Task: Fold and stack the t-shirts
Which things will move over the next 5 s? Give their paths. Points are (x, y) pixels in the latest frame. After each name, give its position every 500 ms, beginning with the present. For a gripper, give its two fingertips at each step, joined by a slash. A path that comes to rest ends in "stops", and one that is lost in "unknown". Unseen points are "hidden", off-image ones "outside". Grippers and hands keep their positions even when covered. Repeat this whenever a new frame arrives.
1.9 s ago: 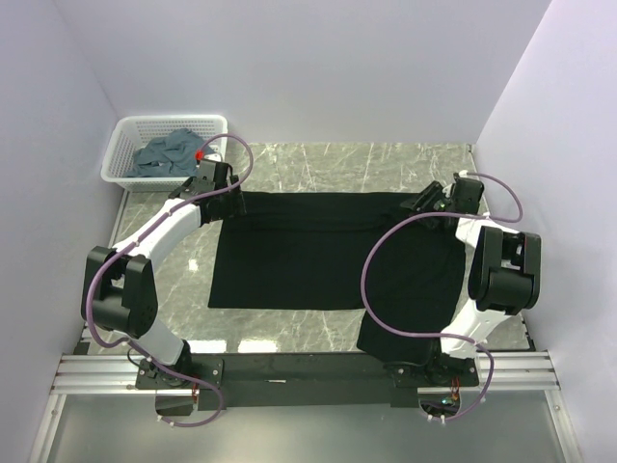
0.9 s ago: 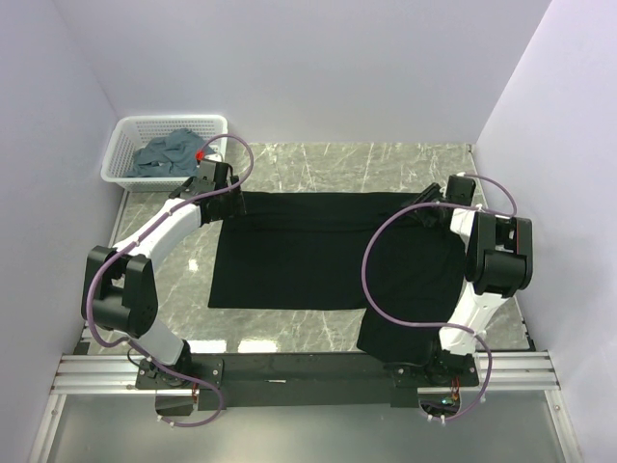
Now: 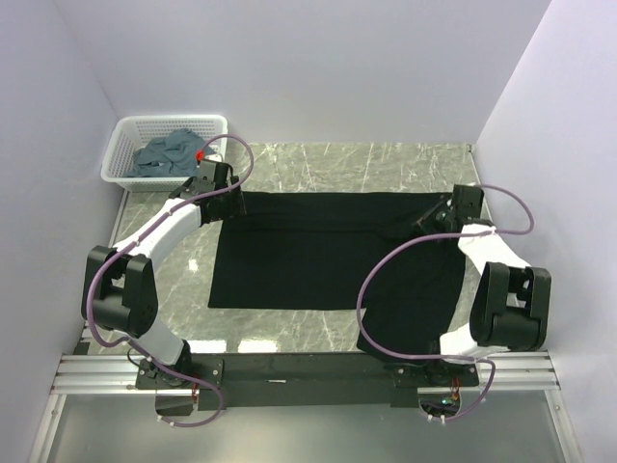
robot's right gripper: (413, 226)/(413, 226) (407, 256)/(413, 263) (453, 231)/(461, 246) (443, 227)/(454, 242) (423, 223)/(431, 233) (435, 226)/(442, 233) (437, 233)/(445, 241) (428, 212)/(435, 220) (444, 225)/(449, 230) (439, 234)/(443, 239) (437, 232)/(441, 238)

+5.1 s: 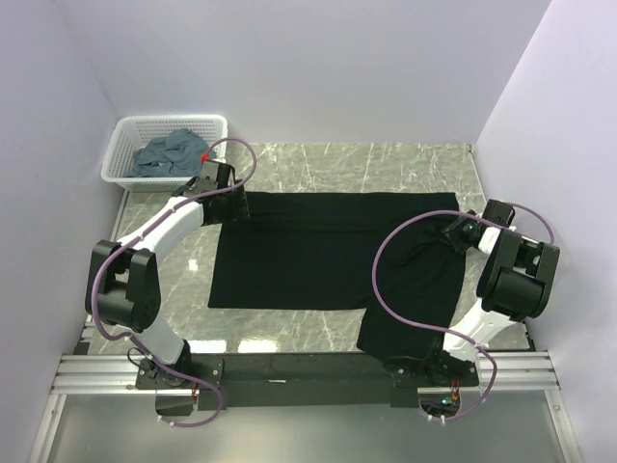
robot's right gripper: (438, 233)/(441, 237) (445, 233)/(445, 233) (457, 243)/(457, 243) (455, 266)/(455, 266) (454, 271)/(454, 271) (443, 286)/(444, 288) (413, 257)/(421, 263) (386, 261)/(395, 263) (393, 265)/(393, 265) (390, 263)/(390, 263) (376, 266)/(383, 267)

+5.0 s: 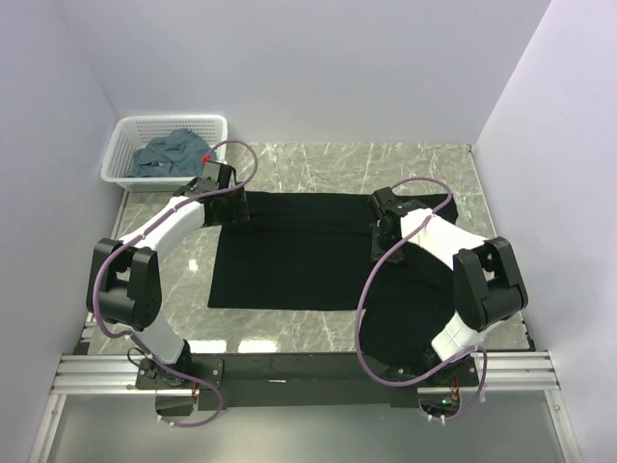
black t-shirt: (348, 262) (348, 262) (348, 262) (354, 255) (359, 244) stops
robot's left gripper: (216, 223)/(244, 219) (228, 202)/(254, 197) (232, 209)/(255, 204) (236, 200)/(258, 195) (240, 193)/(263, 186) (230, 160)/(259, 149) (202, 286)/(234, 273) (213, 298)/(234, 288) (224, 288)/(233, 284) (231, 283)/(231, 283) (231, 285)/(231, 285)
robot's right gripper: (377, 266)/(382, 267) (420, 213)/(426, 217) (428, 220)/(433, 225) (435, 207)/(439, 212) (435, 190)/(439, 196) (440, 155)/(453, 167) (426, 245)/(441, 255) (419, 260)/(434, 270) (425, 264)/(440, 274) (453, 271)/(461, 283) (460, 271)/(466, 278)

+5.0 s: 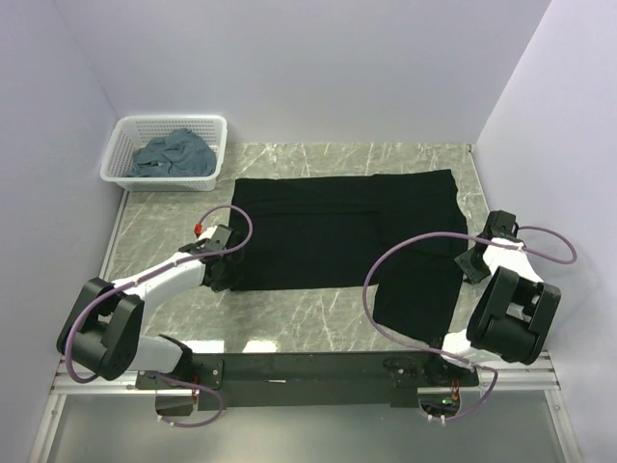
black t-shirt: (359, 244) (359, 244) (358, 240) (358, 229) (356, 219) (356, 219) (356, 219) (356, 219) (356, 219) (355, 218) (350, 213)
robot's left gripper: (231, 285)/(231, 285) (230, 286)/(230, 286) (228, 286)/(228, 286) (220, 253)/(220, 253) (223, 226)/(223, 226) (224, 226)/(224, 226) (220, 227)/(229, 224) (199, 223)/(230, 211) (192, 232)/(223, 221) stops
robot's right gripper: (460, 271)/(466, 279) (460, 273)/(463, 276) (462, 277)/(462, 277) (468, 242)/(468, 242) (459, 226)/(459, 226) (460, 227)/(460, 227) (458, 226)/(463, 230) (454, 224)/(467, 234) (425, 272)/(438, 281) (428, 276)/(429, 276) (434, 224)/(434, 224)

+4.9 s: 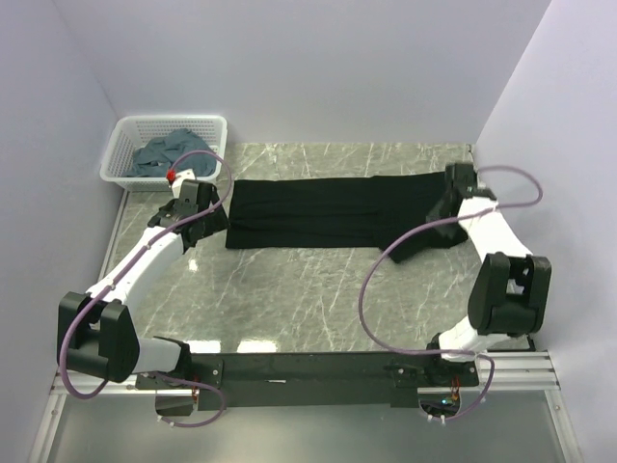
robot's left gripper: (188, 234)/(219, 223) (189, 235)/(219, 224) (191, 239)/(222, 229) (198, 245)/(228, 234) (211, 257)/(238, 243) (216, 252)/(239, 237) (226, 243)/(227, 242) (213, 258)/(213, 258) (193, 281)/(215, 262) (177, 239)/(207, 222) (178, 239)/(209, 225)
robot's right gripper: (433, 231)/(433, 231) (426, 178)/(426, 178) (416, 166)/(419, 168) (452, 196)/(460, 204) (465, 227)/(470, 238) (460, 230)/(465, 242) (462, 238)/(463, 241) (466, 249)/(466, 249) (461, 244)/(467, 255) (411, 207)/(419, 217) (397, 211)/(403, 221)

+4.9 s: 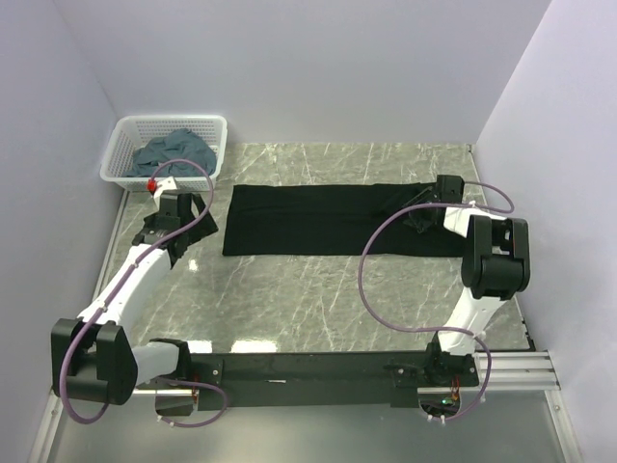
robot's left gripper: (178, 239)/(209, 225) (179, 239)/(210, 225) (179, 239)/(210, 225) (180, 239)/(211, 225) (183, 238)/(213, 225) (184, 239)/(215, 227) (185, 239)/(216, 227) (186, 239)/(217, 227) (187, 239)/(217, 227) (187, 239)/(217, 227) (203, 232)/(234, 223)
robot's right gripper: (398, 211)/(404, 221) (394, 210)/(396, 213) (390, 213)/(390, 213) (376, 219)/(376, 219) (417, 195)/(422, 203) (421, 192)/(424, 198) (422, 186)/(424, 193) (423, 190)/(423, 190) (426, 189)/(426, 189) (430, 188)/(432, 194) (431, 204)/(437, 216)

